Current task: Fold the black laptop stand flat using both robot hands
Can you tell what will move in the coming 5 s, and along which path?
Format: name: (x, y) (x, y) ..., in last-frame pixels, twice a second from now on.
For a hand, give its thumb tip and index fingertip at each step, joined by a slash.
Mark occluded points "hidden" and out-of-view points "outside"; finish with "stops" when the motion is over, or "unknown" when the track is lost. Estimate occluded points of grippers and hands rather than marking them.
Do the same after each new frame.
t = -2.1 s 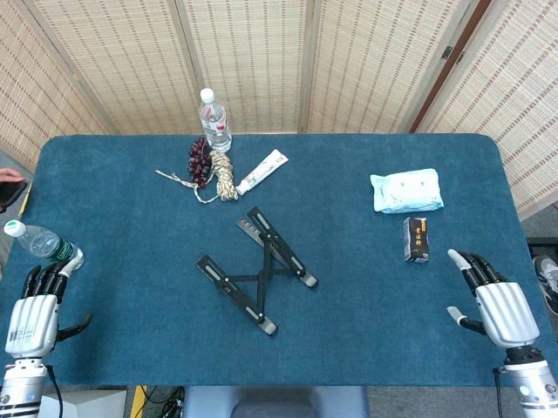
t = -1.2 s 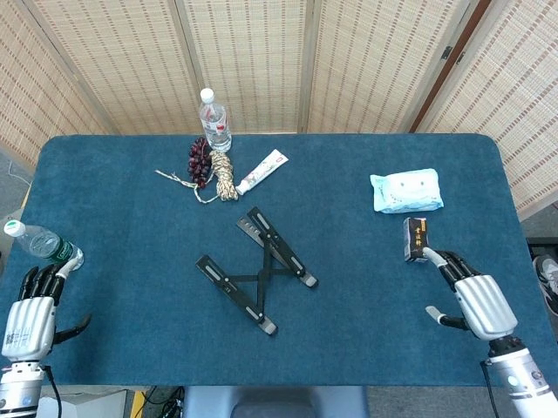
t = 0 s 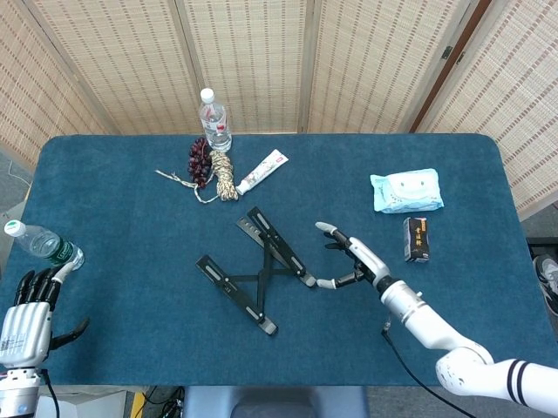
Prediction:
black folding laptop stand: (259, 271) (259, 271) (254, 278) (251, 289) (253, 291) (253, 291) (253, 293) (254, 296) (256, 300) stops
left robot hand: (88, 319)/(72, 263) (88, 320)/(73, 265) (87, 323)/(72, 266) (88, 324)/(75, 266) (88, 324)/(74, 267) (87, 325)/(73, 269) (90, 325)/(76, 269) stops
right robot hand: (317, 282)/(316, 224) (295, 277)/(296, 226) (282, 290)/(282, 240) (291, 305)/(289, 253) (296, 284)/(295, 231) (279, 265)/(277, 216) (277, 271)/(269, 223) (290, 291)/(272, 241) (312, 324)/(282, 267) (318, 329)/(289, 270) (302, 325)/(272, 263)

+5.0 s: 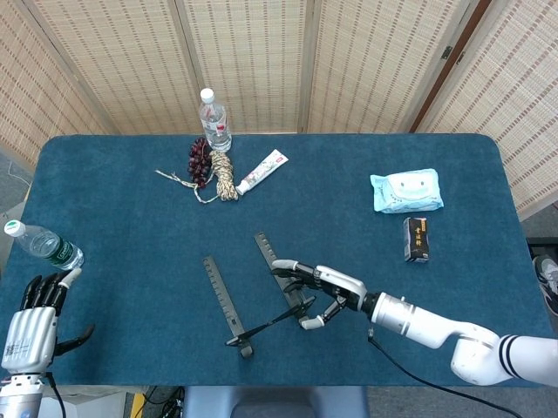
left robot hand: (93, 326)/(80, 269) (93, 326)/(81, 269) (97, 325)/(86, 269) (117, 331)/(116, 278) (149, 345)/(167, 297) (177, 361)/(204, 318) (200, 367)/(230, 326) (208, 374)/(240, 334) (211, 377)/(243, 337) (193, 354)/(218, 310) (160, 339)/(175, 290)
right robot hand: (302, 325)/(272, 263) (300, 334)/(271, 276) (308, 337)/(281, 282) (315, 322)/(289, 263) (326, 303)/(303, 237) (330, 312)/(307, 246) (332, 313)/(311, 249) (337, 313)/(317, 249) (341, 314)/(320, 250) (335, 313)/(316, 249) (321, 310)/(302, 249)

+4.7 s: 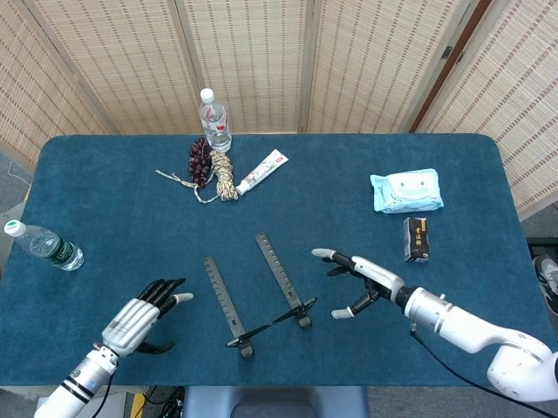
left robot hand: (173, 343)/(193, 296) (150, 337)/(163, 287) (140, 330)/(150, 280) (148, 315)/(163, 268) (172, 298)/(191, 254) (192, 289)/(213, 246) (206, 285)/(225, 242) (211, 284)/(230, 240) (213, 284)/(232, 239) (216, 284)/(235, 240) (220, 283)/(240, 241)
right robot hand: (332, 313)/(312, 252) (314, 307)/(296, 247) (300, 283)/(291, 223) (302, 271)/(294, 207) (320, 281)/(298, 223) (326, 292)/(292, 246) (321, 299)/(282, 262) (311, 305)/(273, 270) (304, 306)/(267, 270) (297, 304)/(260, 268) (286, 304)/(250, 268)

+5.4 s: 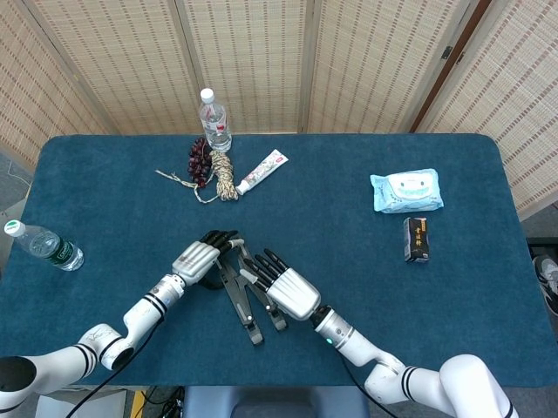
left robot hand: (223, 284)/(243, 241) (193, 277)/(207, 231) (163, 278)/(168, 227) (153, 280)/(154, 228) (149, 278)/(149, 226) (148, 278)/(146, 227) (146, 279)/(145, 228) (147, 280)/(146, 228) (146, 279)/(145, 226) (118, 281)/(113, 228) (99, 295)/(91, 241)
right robot hand: (278, 306)/(241, 272) (285, 306)/(239, 278) (279, 305)/(234, 290) (260, 305)/(231, 302) (256, 307)/(227, 308) (252, 307)/(222, 308) (249, 307)/(221, 308) (249, 307)/(223, 308) (253, 295)/(216, 292) (317, 266)/(277, 230) (406, 268)/(391, 212)

